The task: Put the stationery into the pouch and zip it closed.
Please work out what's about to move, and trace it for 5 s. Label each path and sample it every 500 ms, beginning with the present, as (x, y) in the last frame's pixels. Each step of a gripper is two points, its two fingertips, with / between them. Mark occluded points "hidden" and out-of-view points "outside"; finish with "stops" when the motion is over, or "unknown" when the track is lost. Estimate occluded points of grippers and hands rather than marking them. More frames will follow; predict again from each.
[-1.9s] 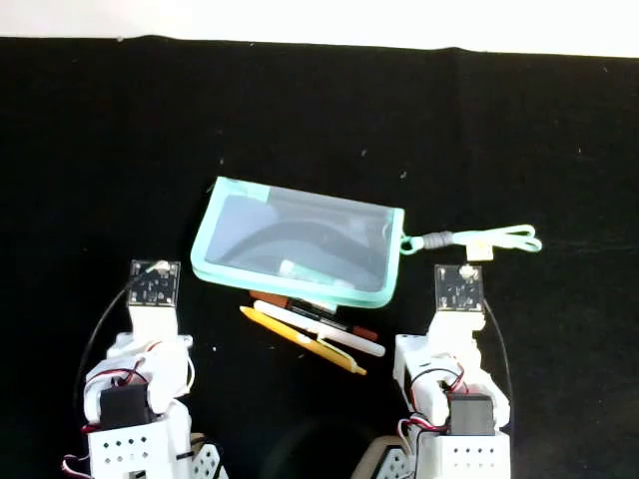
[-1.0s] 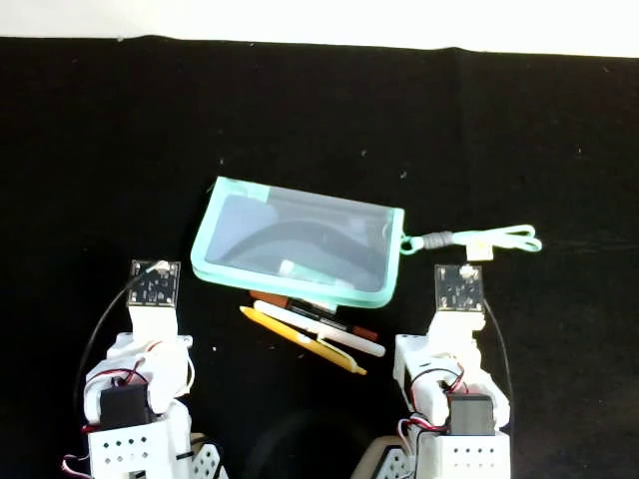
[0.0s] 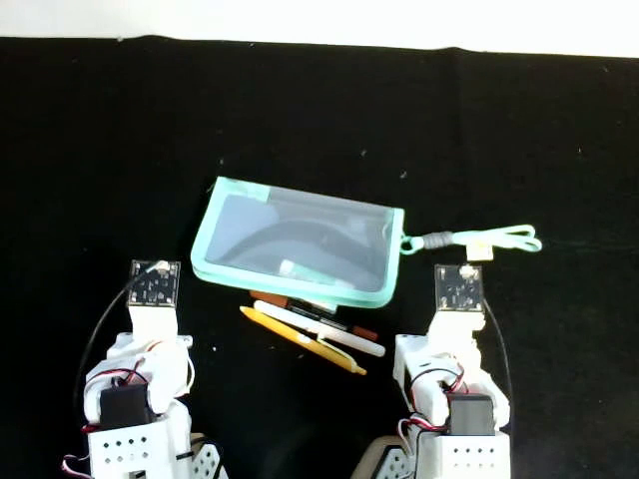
left gripper: (180, 353)/(172, 353) (180, 353)/(172, 353) (180, 353)/(172, 353) (181, 353)/(173, 353) (200, 350)/(193, 348) (237, 340)/(230, 337) (257, 322)/(250, 318) (272, 307)/(242, 292) (253, 282)/(202, 267) (223, 285)/(174, 266) (213, 291)/(167, 266)
right gripper: (420, 344)/(428, 344) (420, 344)/(428, 344) (420, 344)/(428, 344) (420, 344)/(428, 344) (420, 344)/(428, 344) (420, 344)/(428, 344) (419, 332)/(427, 332) (416, 279)/(423, 279) (423, 250)/(430, 250) (419, 262)/(426, 261) (429, 279)/(436, 277)

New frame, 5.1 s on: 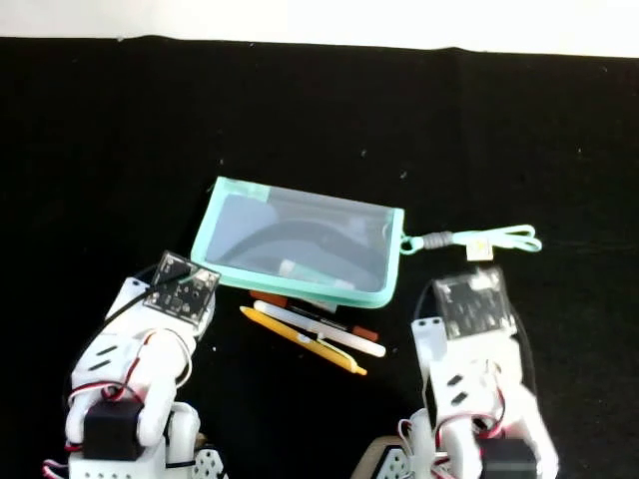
left gripper: (213, 292)/(166, 265) (211, 290)/(165, 269) (214, 296)/(173, 276) (222, 282)/(186, 268) stops
right gripper: (432, 282)/(439, 280) (446, 306)/(454, 303) (454, 287)/(463, 284) (482, 264)/(495, 263) (500, 237)/(531, 233) (498, 250)/(529, 223) (495, 237)/(519, 212) (498, 232)/(516, 213) (500, 227)/(513, 214) (502, 222)/(509, 215) (503, 217)/(511, 211)

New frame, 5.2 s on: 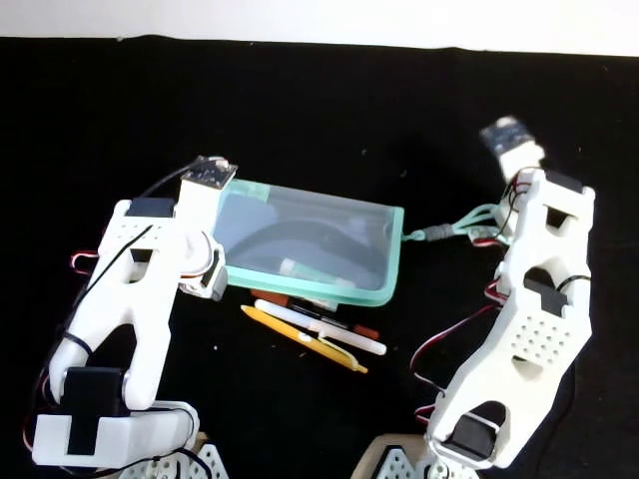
mint-trimmed translucent zipper pouch: (300, 242) (305, 241) (321, 246) (337, 241) (351, 226) (344, 195) (322, 181) (294, 179) (284, 190) (264, 190) (257, 213)
green and white glue stick: (318, 279) (318, 279) (318, 279) (320, 281) (324, 282) (342, 288) (367, 297) (367, 297) (367, 297) (367, 297) hidden
left gripper: (224, 282)/(190, 268) (224, 282)/(190, 268) (223, 272)/(189, 258) (241, 273)/(209, 256) (272, 286)/(243, 264) (297, 310)/(272, 285) (316, 324)/(295, 296) (312, 317)/(291, 290) (313, 312)/(291, 285) (312, 314)/(290, 287) (304, 333)/(282, 306)
right gripper: (503, 215)/(511, 210) (519, 208)/(528, 207) (540, 189)/(549, 188) (526, 123)/(536, 121) (490, 31)/(501, 28) (443, 0)/(456, 0) (354, 4)/(366, 1) (247, 31)/(259, 24) (203, 86)/(215, 77) (212, 94)/(222, 83) (221, 105)/(231, 93)

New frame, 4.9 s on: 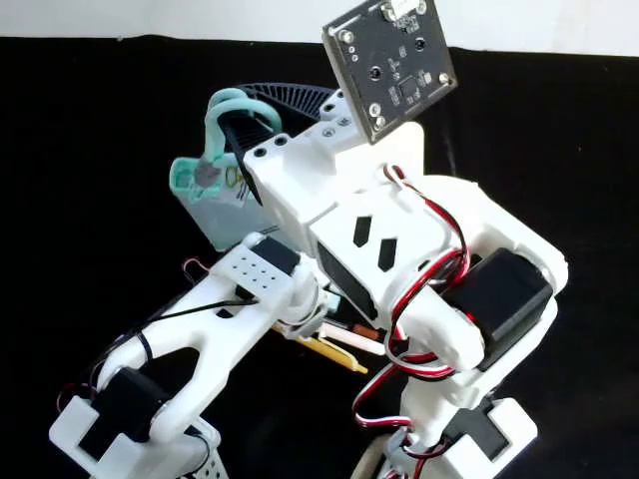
mint-trimmed translucent zipper pouch: (257, 207) (258, 237) (260, 242) (262, 246) (263, 250) (258, 253) (256, 246) (261, 243) (263, 241) stops
left gripper: (310, 320)/(290, 293) (278, 386)/(254, 356) (227, 336)/(197, 315) (177, 285)/(141, 273) (130, 232)/(88, 229) (97, 172)/(51, 176) (128, 154)/(84, 137) (168, 153)/(131, 115) (199, 173)/(168, 125) (217, 193)/(189, 145) (221, 198)/(194, 150)
right gripper: (221, 105)/(231, 93) (221, 105)/(231, 93) (224, 93)/(234, 81) (227, 82)/(237, 70) (228, 72)/(238, 60) (222, 69)/(232, 57) (229, 58)/(239, 47) (255, 40)/(265, 30) (269, 35)/(280, 24) (269, 35)/(280, 24) (283, 29)/(294, 19)

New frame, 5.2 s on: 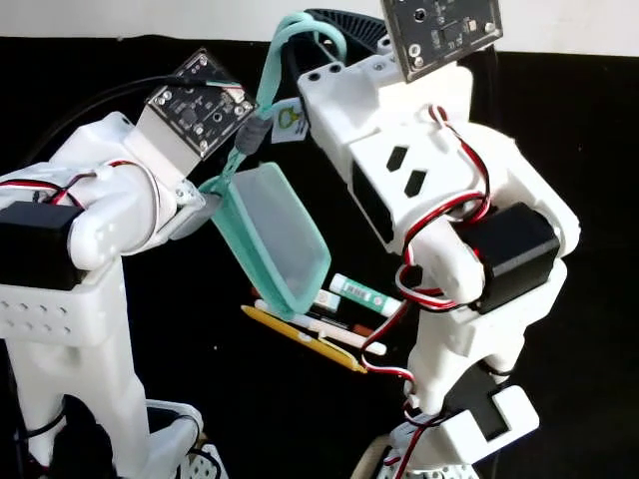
mint-trimmed translucent zipper pouch: (268, 237) (268, 236) (270, 234) (268, 231) (268, 226) (257, 204) (230, 164) (228, 158) (230, 155) (235, 153) (239, 153)
left gripper: (221, 199)/(195, 151) (214, 199)/(189, 152) (219, 179)/(197, 140) (220, 179)/(204, 148) (221, 179)/(212, 159) (206, 168)/(200, 159) (169, 150)/(163, 142) (163, 150)/(158, 142) stops
right gripper: (290, 26)/(301, 16) (297, 24)/(308, 14) (297, 29)/(308, 19) (298, 29)/(309, 19) (309, 27)/(320, 17) (334, 25)/(345, 15) (342, 32)/(353, 23) (367, 32)/(379, 23) (409, 27)/(421, 19) (451, 29)/(463, 21) (482, 34)/(494, 27)

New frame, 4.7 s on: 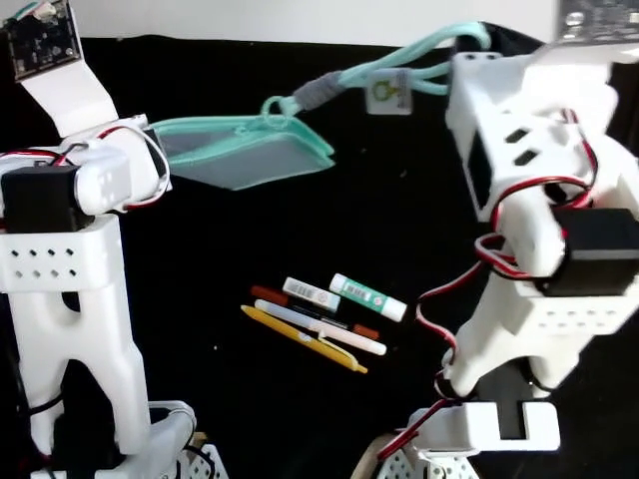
mint-trimmed translucent zipper pouch: (238, 153) (241, 153) (240, 168) (237, 163) stops
green and white glue stick: (367, 297) (367, 297) (367, 297) (367, 297) (367, 297) (367, 297) (367, 297) hidden hidden (375, 294) (392, 299)
yellow pen: (304, 339) (304, 339) (304, 339) (304, 339) (304, 339) (304, 339) (304, 339) (304, 339) (303, 341) (300, 346) (297, 351)
left gripper: (162, 148)/(158, 140) (162, 147)/(158, 139) (177, 147)/(173, 139) (173, 137)/(169, 129) (173, 133)/(169, 125) stops
right gripper: (464, 32)/(476, 25) (494, 36)/(506, 29) (466, 105)/(476, 102) (417, 170)/(445, 166) (391, 221)/(421, 211) (371, 269)/(399, 250) (354, 307)/(381, 282) (350, 308)/(378, 282) (347, 310)/(374, 283) (357, 299)/(376, 283) (381, 294)/(396, 285)

